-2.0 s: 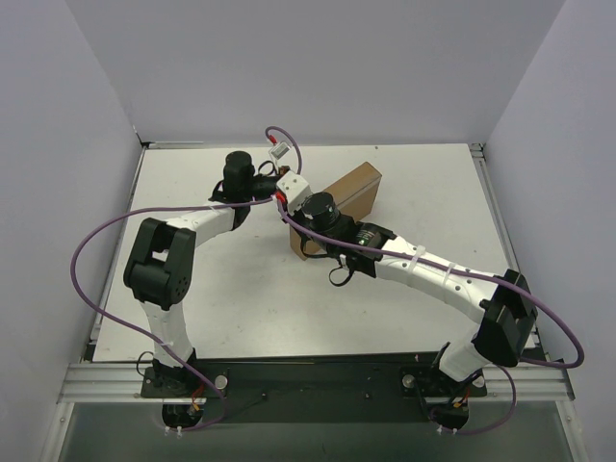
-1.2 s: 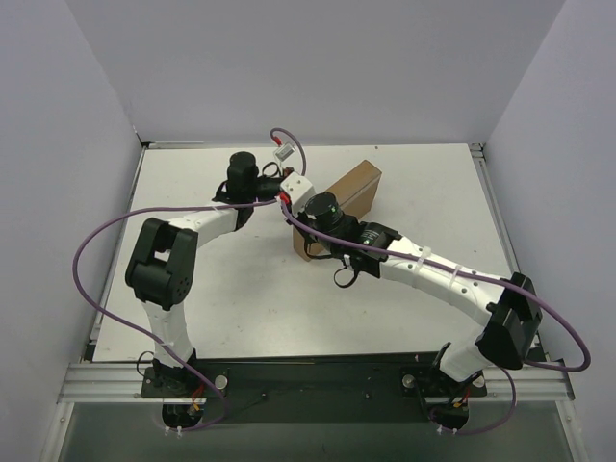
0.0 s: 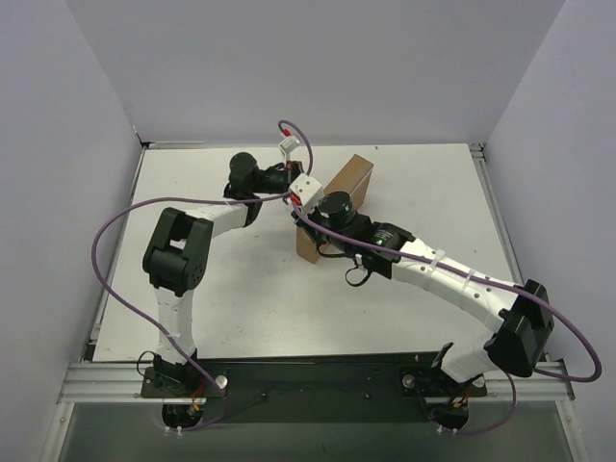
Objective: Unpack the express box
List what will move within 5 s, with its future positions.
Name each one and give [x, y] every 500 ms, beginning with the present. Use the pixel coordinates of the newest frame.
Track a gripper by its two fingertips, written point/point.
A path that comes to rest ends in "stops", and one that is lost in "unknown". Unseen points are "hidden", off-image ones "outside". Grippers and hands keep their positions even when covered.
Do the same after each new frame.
brown cardboard box: [335, 209] [334, 208] [331, 208] [325, 207] [321, 207] [321, 207] [319, 208] [316, 209] [314, 211] [310, 210] [309, 205]
yellow utility knife: hidden hidden hidden [325, 215] [326, 213] [326, 212] [329, 211] [333, 212] [332, 213] [312, 214] [293, 207]
robot's left gripper: [328, 203]/[328, 203] [327, 209]/[327, 209] [326, 214]/[326, 214] [324, 218]/[324, 218] [324, 222]/[324, 222] [324, 222]/[324, 222] [325, 224]/[325, 224] [326, 227]/[326, 227] [326, 224]/[325, 226] [264, 181]/[267, 183] [257, 190]/[261, 192]
robot's right gripper: [303, 223]/[305, 220] [306, 222]/[308, 219] [309, 222]/[311, 218] [317, 223]/[318, 220] [321, 225]/[321, 221] [320, 223]/[320, 219] [324, 223]/[324, 219] [331, 223]/[331, 219] [332, 224]/[331, 221] [308, 227]/[308, 223] [287, 216]/[288, 213]

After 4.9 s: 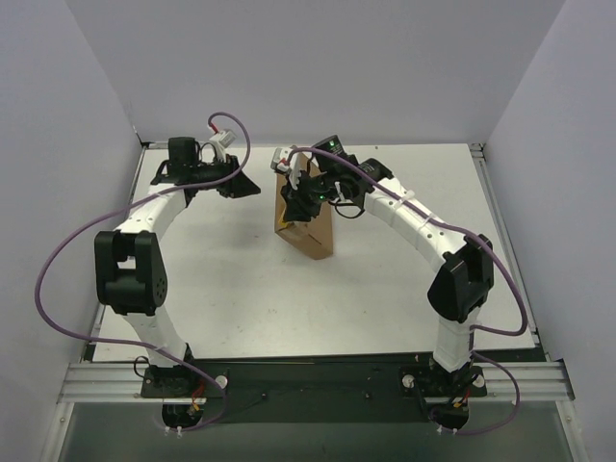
brown cardboard box: [305, 207] [340, 191] [357, 185] [360, 186] [363, 187] [362, 187] [364, 192] [360, 199] [351, 209] stops
yellow utility knife: [289, 209] [328, 194] [359, 194] hidden hidden hidden hidden hidden hidden [349, 217] [343, 215]
robot's left gripper: [257, 188]/[261, 190] [283, 208]/[287, 210] [312, 197]/[317, 199] [317, 197]/[322, 199] [317, 195]/[322, 198] [306, 181]/[310, 184] [329, 188]/[334, 192] [329, 202]/[332, 206] [315, 207]/[318, 210] [334, 185]/[334, 185] [338, 202]/[338, 202]
robot's right gripper: [285, 218]/[285, 215] [319, 199]/[320, 196] [350, 196]/[352, 193] [361, 193]/[363, 190] [396, 189]/[400, 187] [364, 208]/[367, 206] [355, 211]/[358, 209] [347, 219]/[349, 217] [349, 235]/[352, 233] [344, 223]/[346, 220] [327, 218]/[329, 215]

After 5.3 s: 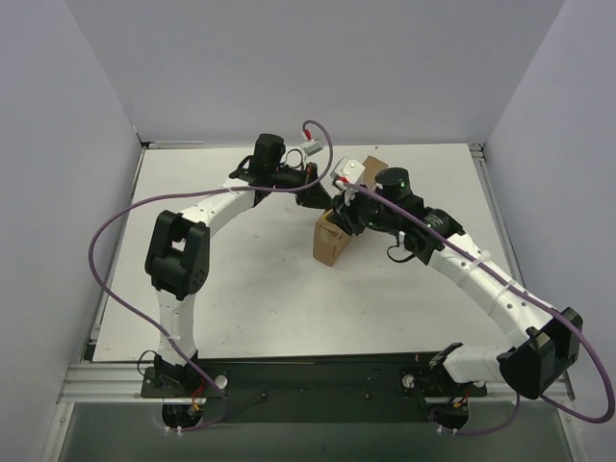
brown cardboard box: [350, 210] [350, 210] [350, 210] [350, 210] [350, 210] [350, 210] [350, 210] [350, 210] [345, 209] [334, 207] [318, 204]
yellow utility knife: [339, 214] [340, 217] [342, 220] [363, 201] hidden hidden hidden [410, 249] [408, 251] stops
robot's left gripper: [336, 208]/[336, 208] [335, 208]/[335, 208] [335, 208]/[335, 208] [335, 207]/[335, 207] [338, 178]/[339, 180] [286, 144]/[290, 148] [264, 158]/[268, 161] [253, 130]/[266, 126] [202, 66]/[206, 41] [207, 77]/[209, 47] [238, 174]/[260, 166]
robot's right gripper: [327, 217]/[329, 214] [327, 220]/[329, 217] [331, 225]/[332, 222] [338, 215]/[340, 212] [421, 195]/[424, 192] [427, 221]/[429, 218] [422, 260]/[428, 249] [415, 251]/[439, 229] [374, 226]/[401, 209] [339, 210]/[363, 193] [342, 187]/[371, 174]

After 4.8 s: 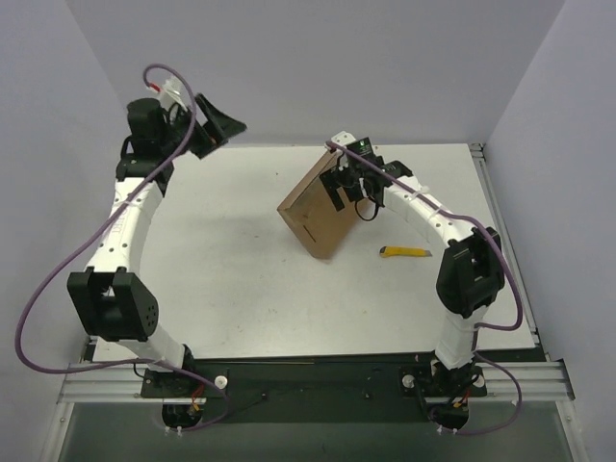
brown cardboard box: [322, 204] [308, 204] [311, 208] [314, 214] [322, 218] stops
robot's left gripper: [227, 140]/[245, 127] [250, 184]/[274, 185] [254, 177]/[273, 182] [270, 214]/[277, 217] [282, 226]/[288, 233] [276, 186]/[288, 191] [282, 205]/[292, 207] [285, 202]/[294, 203] [289, 202]/[297, 203] [286, 204]/[293, 205] [279, 209]/[286, 209]
robot's right gripper: [337, 201]/[364, 185] [360, 166]/[388, 159] [355, 178]/[376, 172] [346, 185]/[368, 178] [333, 188]/[355, 182] [341, 189]/[354, 184] [333, 212]/[341, 208] stops

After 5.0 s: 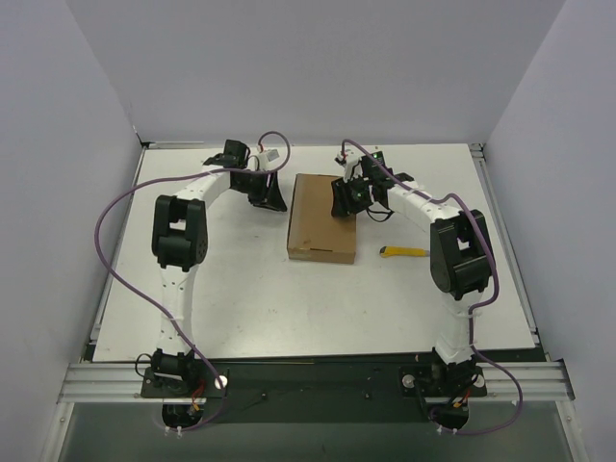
robot's left gripper: [279, 209]/[287, 209] [291, 207]/[297, 206] [293, 208]/[294, 207] [289, 209]/[289, 209] [279, 212]/[283, 211] [294, 209]/[297, 208] [293, 209]/[293, 209] [286, 215]/[286, 214] [293, 207]/[297, 205] [291, 209]/[295, 207] [289, 212]/[293, 210]

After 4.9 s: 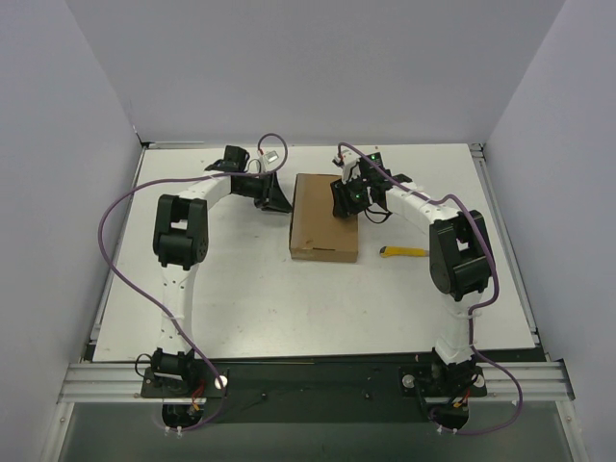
brown cardboard box: [324, 218] [324, 218] [323, 218] [323, 218] [320, 218] [319, 218] [320, 215] [323, 212] [317, 199] [312, 189] [316, 193]
robot's left gripper: [289, 211]/[293, 210] [288, 209]/[291, 209] [289, 208]/[292, 208] [292, 210]/[293, 210] [276, 216]/[276, 216] [264, 217]/[276, 217] [273, 214]/[283, 211] [284, 217]/[284, 217] [288, 182]/[288, 182] [284, 180]/[284, 180] [257, 186]/[257, 186]
robot's right gripper: [334, 215]/[340, 211] [333, 215]/[340, 211] [333, 214]/[340, 211] [333, 214]/[340, 211] [333, 214]/[340, 210] [332, 214]/[339, 210] [332, 214]/[339, 210] [331, 214]/[339, 209] [302, 168]/[310, 163] [307, 184]/[314, 179] [361, 194]/[369, 188]

